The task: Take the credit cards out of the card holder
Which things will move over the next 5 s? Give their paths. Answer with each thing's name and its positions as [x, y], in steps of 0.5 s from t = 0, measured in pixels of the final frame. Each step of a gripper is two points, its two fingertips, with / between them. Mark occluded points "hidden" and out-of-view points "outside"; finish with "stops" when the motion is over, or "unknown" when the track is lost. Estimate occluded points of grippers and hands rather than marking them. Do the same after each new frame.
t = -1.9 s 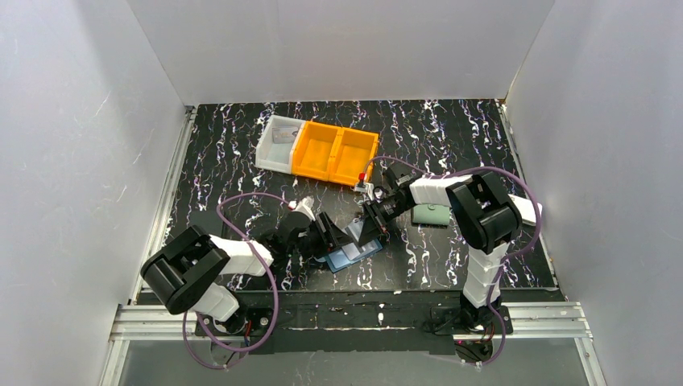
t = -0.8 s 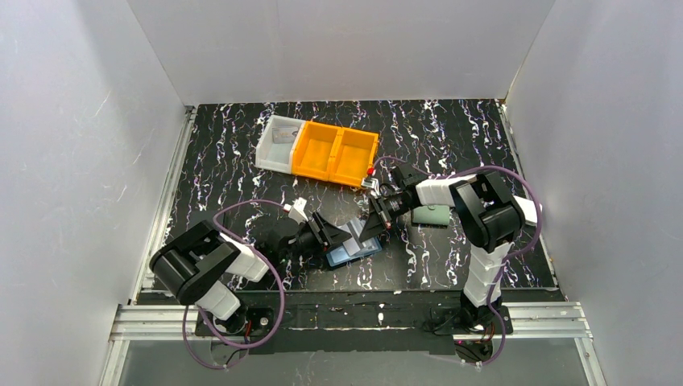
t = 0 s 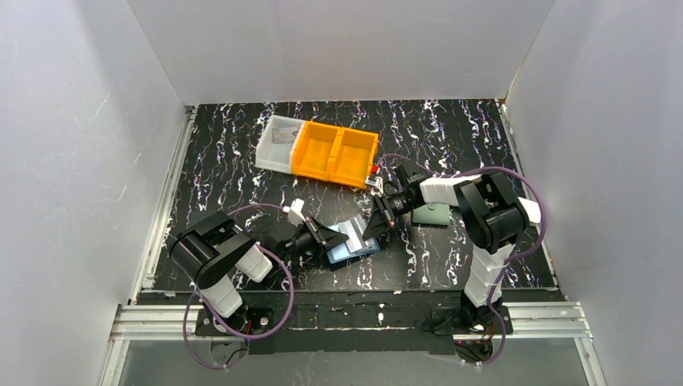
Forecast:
silver card with black stripe: [351, 237] [347, 240] [341, 242] [337, 239] [333, 226] hidden [362, 212] [366, 213] stops
left gripper: [349, 237]/[341, 242] [346, 241]/[341, 244] [338, 244]/[335, 247] [333, 240]/[330, 243] [329, 226]/[326, 229] [335, 224]/[333, 229] [352, 218]/[349, 222] [364, 215]/[361, 219] [369, 217]/[366, 220] [368, 218]/[364, 220] [362, 212]/[374, 245]
right gripper: [363, 238]/[369, 236] [365, 239]/[371, 237] [367, 239]/[373, 237] [371, 236]/[377, 235] [377, 235]/[383, 234] [381, 227]/[386, 230] [380, 218]/[384, 221] [376, 210]/[381, 215] stops

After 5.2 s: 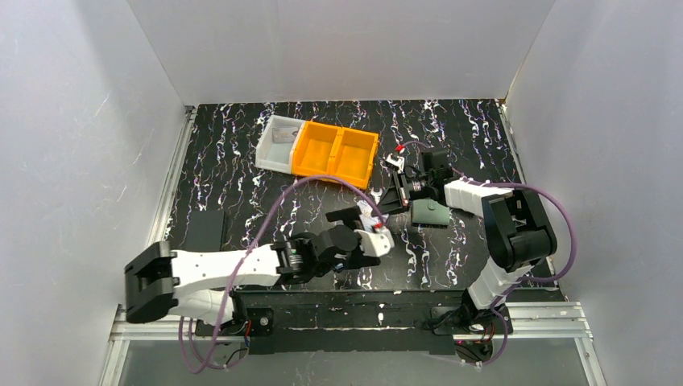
silver card with black stripe: [372, 214] [374, 215] [376, 215] [377, 215] [378, 217] [379, 220] [378, 223] [368, 224] [369, 221] [370, 224] [372, 229]
left gripper: [359, 209]/[380, 260] [363, 216]/[368, 255] [367, 223]/[356, 249] [371, 222]/[355, 237] [374, 218]/[362, 227] [374, 220]/[367, 226] [375, 224]/[372, 226] [362, 227]/[360, 231] [362, 225]/[353, 234] [359, 228]/[339, 240] [359, 231]/[335, 242]
right gripper: [377, 210]/[380, 214] [378, 211]/[381, 215] [380, 212]/[382, 215] [381, 212]/[384, 215] [382, 214]/[385, 217] [382, 218]/[385, 221] [383, 220]/[386, 224] [382, 224]/[384, 235] [379, 228]/[382, 232] [381, 231]/[384, 234] [383, 235]/[386, 238]

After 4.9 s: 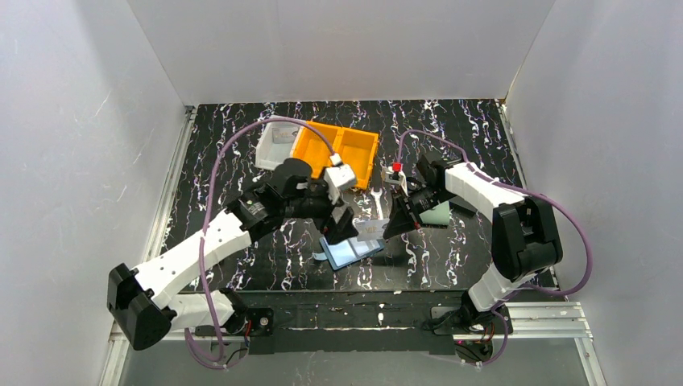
silver card with black stripe: [371, 229] [373, 230] [373, 231] [370, 231] hidden hidden hidden [281, 144] stops
left gripper: [357, 231]/[333, 243] [367, 231]/[348, 239] [375, 231]/[362, 235] [346, 221]/[340, 224] [284, 188]/[279, 191] [271, 155]/[265, 159] [273, 149]/[268, 153] [276, 143]/[270, 148] [278, 142]/[272, 146] stops
right gripper: [383, 235]/[386, 238] [384, 235]/[387, 239] [384, 234]/[388, 241] [384, 224]/[388, 243] [384, 220]/[387, 239] [384, 218]/[386, 237] [384, 220]/[387, 239] [384, 222]/[387, 241] stops

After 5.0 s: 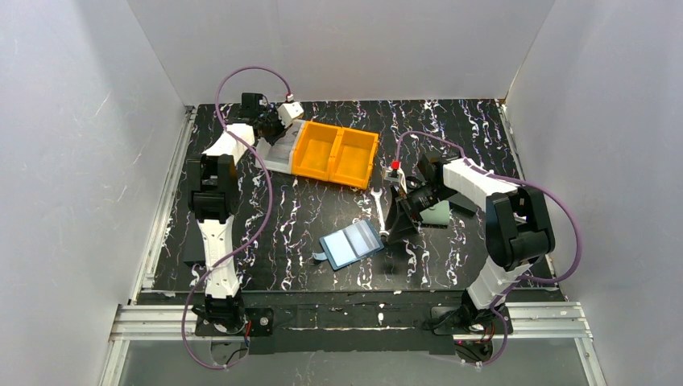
left gripper: [282, 140]/[272, 144] [281, 143]/[266, 143] [283, 165]/[263, 166] [288, 198]/[266, 211] [295, 230]/[272, 252] [337, 253]/[319, 266] [361, 242]/[341, 256] [370, 239]/[347, 250] [374, 241]/[348, 248] [374, 242]/[346, 249] [371, 243]/[344, 252]
right gripper: [384, 226]/[388, 242] [385, 227]/[389, 243] [391, 223]/[394, 241] [401, 216]/[402, 237] [409, 211]/[408, 234] [410, 215]/[410, 237] [411, 215]/[410, 236] stops

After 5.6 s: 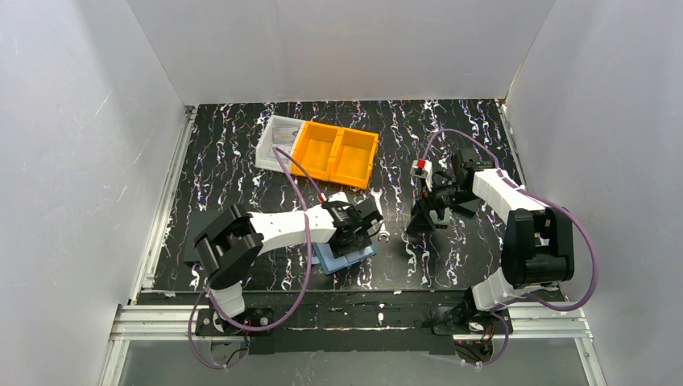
blue card holder: [345, 251] [347, 249] [355, 246] [360, 246] stops
grey card with dark stripe: [357, 245] [360, 244] [368, 243] [373, 244] [373, 244] [372, 244] stops
left gripper: [368, 245]/[340, 255] [365, 249]/[338, 258] [370, 247]/[346, 255] [375, 247]/[352, 254] [375, 248]/[353, 254] [374, 248]/[353, 254] [369, 250]/[351, 255] [360, 251]/[343, 259] [354, 242]/[335, 252] [352, 233]/[330, 245] [362, 238]/[339, 248]
right gripper: [411, 215]/[407, 232] [399, 221]/[398, 237] [386, 226]/[387, 235] [376, 229]/[380, 232] [375, 232]/[379, 235] [375, 236]/[379, 238] stops

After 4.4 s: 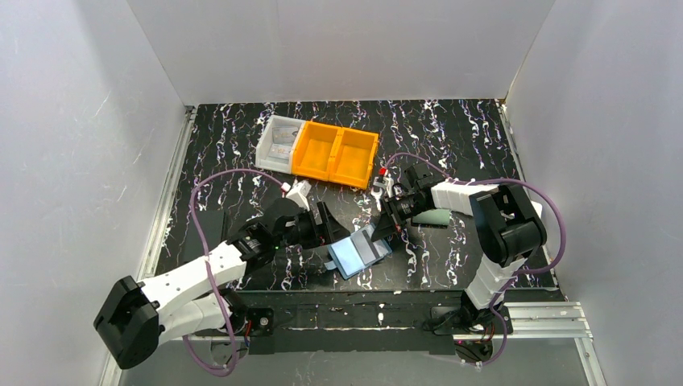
left gripper: [350, 234]/[329, 245] [361, 236]/[337, 247] [366, 244]/[345, 252] [367, 246]/[347, 254] [367, 246]/[348, 254] [366, 246]/[346, 255] [365, 246]/[346, 255] [365, 246]/[348, 254] [363, 247]/[350, 254] [361, 248]/[354, 253] [357, 250]/[355, 253]

